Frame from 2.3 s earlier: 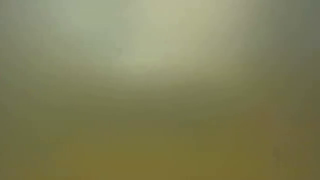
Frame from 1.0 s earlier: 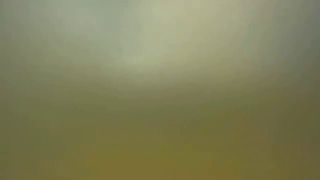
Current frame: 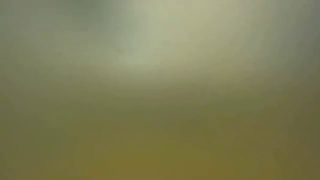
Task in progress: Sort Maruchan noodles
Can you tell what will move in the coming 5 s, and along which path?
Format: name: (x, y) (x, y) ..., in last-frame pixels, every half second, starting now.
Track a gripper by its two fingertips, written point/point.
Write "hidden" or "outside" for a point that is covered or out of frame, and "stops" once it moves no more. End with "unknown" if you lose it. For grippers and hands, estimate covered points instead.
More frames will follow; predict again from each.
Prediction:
left gripper: outside outside outside outside outside outside outside outside outside (147, 62)/(160, 55) (155, 52)/(166, 44)
right gripper: outside outside outside outside outside outside outside outside outside (165, 55)/(178, 62) (172, 46)/(186, 54)

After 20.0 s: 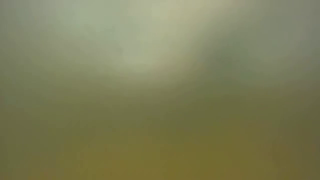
left gripper: outside outside outside (85, 28)/(100, 17) (107, 46)/(120, 35) (147, 57)/(155, 46) (153, 58)/(160, 48) (153, 53)/(160, 43) (155, 55)/(162, 43) (153, 53)/(160, 41) outside
right gripper: (205, 60)/(222, 67) (213, 56)/(230, 64) (207, 60)/(222, 69) (212, 58)/(229, 67) (183, 57)/(200, 65) (178, 50)/(193, 60) (175, 49)/(187, 59) (176, 44)/(188, 55) (178, 44)/(191, 55) (178, 45)/(193, 55) outside

